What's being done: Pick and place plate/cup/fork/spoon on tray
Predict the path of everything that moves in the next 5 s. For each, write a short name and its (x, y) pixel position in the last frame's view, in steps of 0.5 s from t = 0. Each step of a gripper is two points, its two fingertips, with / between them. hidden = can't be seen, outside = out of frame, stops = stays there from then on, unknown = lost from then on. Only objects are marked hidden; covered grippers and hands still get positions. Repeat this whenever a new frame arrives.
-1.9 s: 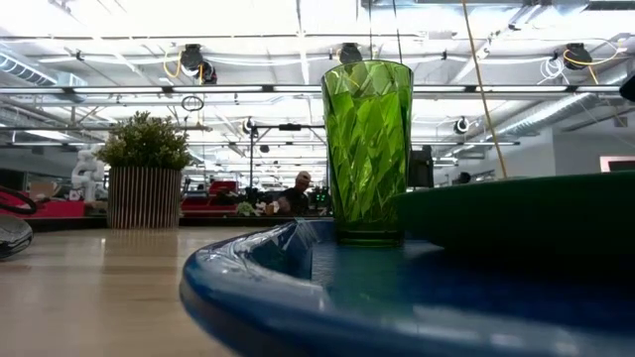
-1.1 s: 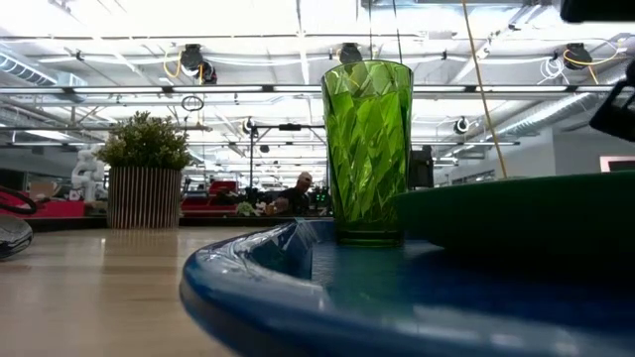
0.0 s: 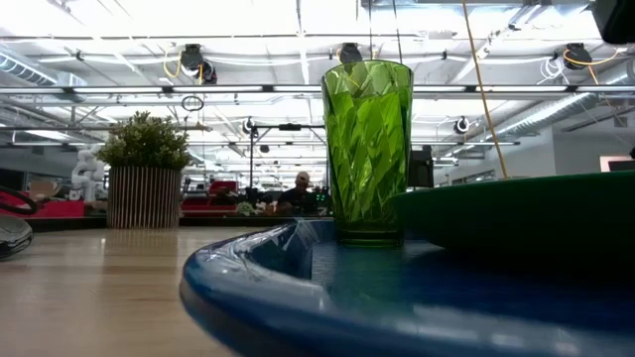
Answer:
robot's left gripper: outside outside outside outside outside outside outside (197, 2)/outside (202, 17)/(222, 2) (202, 23)/(221, 9) (202, 23)/(221, 8)
robot's right gripper: outside outside outside outside outside outside outside (338, 74)/(338, 75) (341, 152)/(345, 156) (334, 177)/(340, 177) (339, 199)/(347, 199)

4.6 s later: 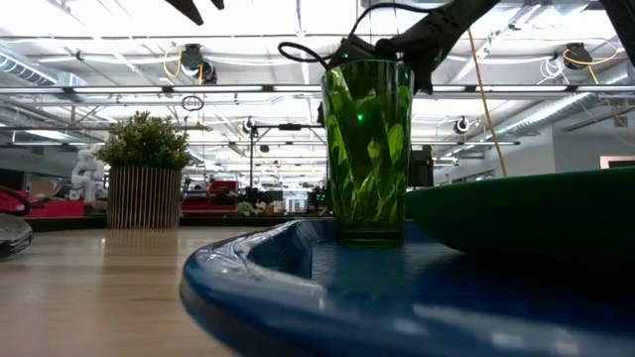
metal fork: hidden hidden hidden hidden hidden hidden hidden hidden hidden (478, 152) (541, 149)
robot's left gripper: (202, 24)/(221, 9) (202, 23)/(221, 8) (202, 25)/(221, 10) (203, 26)/(222, 12) (203, 26)/(221, 12) (203, 26)/(221, 11) (202, 26)/(221, 12) (202, 26)/(220, 12) (201, 27)/(217, 14) (199, 28)/(214, 16) (192, 30)/(207, 19)
robot's right gripper: (333, 181)/(340, 181) (335, 197)/(345, 198) (342, 206)/(353, 207) (334, 212)/(347, 214) (338, 222)/(347, 222) (343, 220)/(346, 220) (356, 221)/(356, 221) (364, 198)/(364, 198) (412, 167)/(412, 167) (483, 142)/(483, 142) (546, 131)/(547, 131)

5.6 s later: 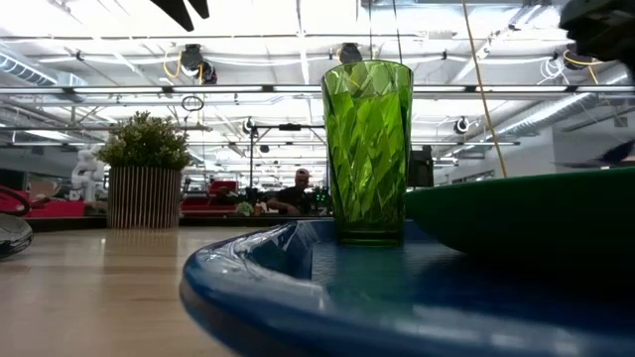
metal fork: (610, 157) hidden hidden (609, 15) (612, 27) (607, 7) hidden hidden hidden hidden hidden

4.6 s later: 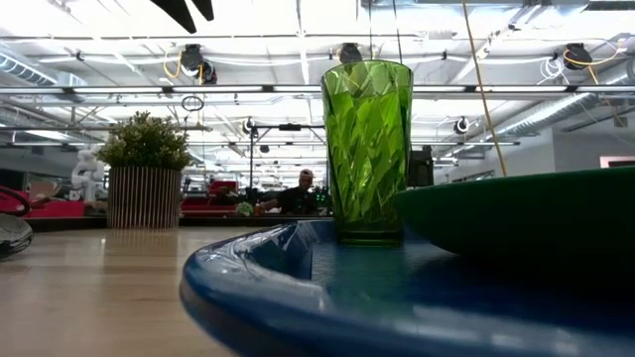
robot's left gripper: (194, 32)/(211, 20) (195, 32)/(211, 20) (195, 32)/(210, 20) (196, 32)/(211, 21) (196, 32)/(211, 21) (195, 32)/(210, 21) (195, 32)/(210, 21) (195, 32)/(210, 21) (187, 21)/(200, 5) outside (3, 18)/outside

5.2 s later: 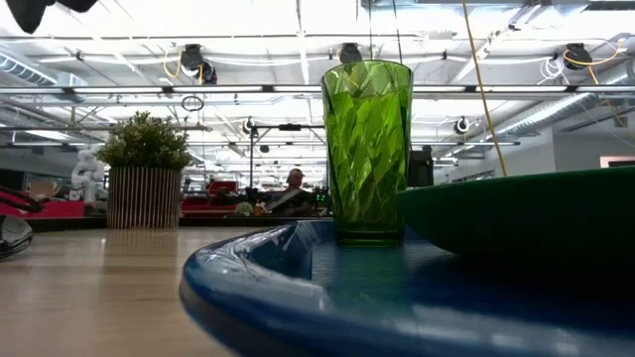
metal spoon with teal handle: (10, 238) (10, 238) (10, 238) (10, 238) (30, 268) (74, 231) (79, 111) (40, 5) hidden hidden hidden
robot's left gripper: (21, 22)/outside (38, 108)/outside (22, 185)/outside (12, 253)/outside outside (46, 251)/(42, 251) (64, 93)/(60, 91) outside outside outside outside

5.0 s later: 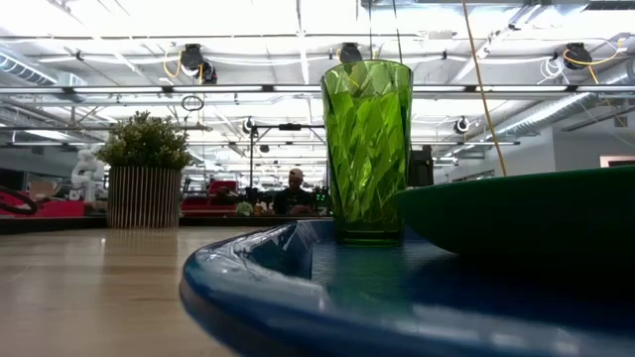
metal spoon with teal handle: hidden hidden hidden hidden hidden (189, 3) (246, 8) (322, 6) (459, 9) hidden hidden

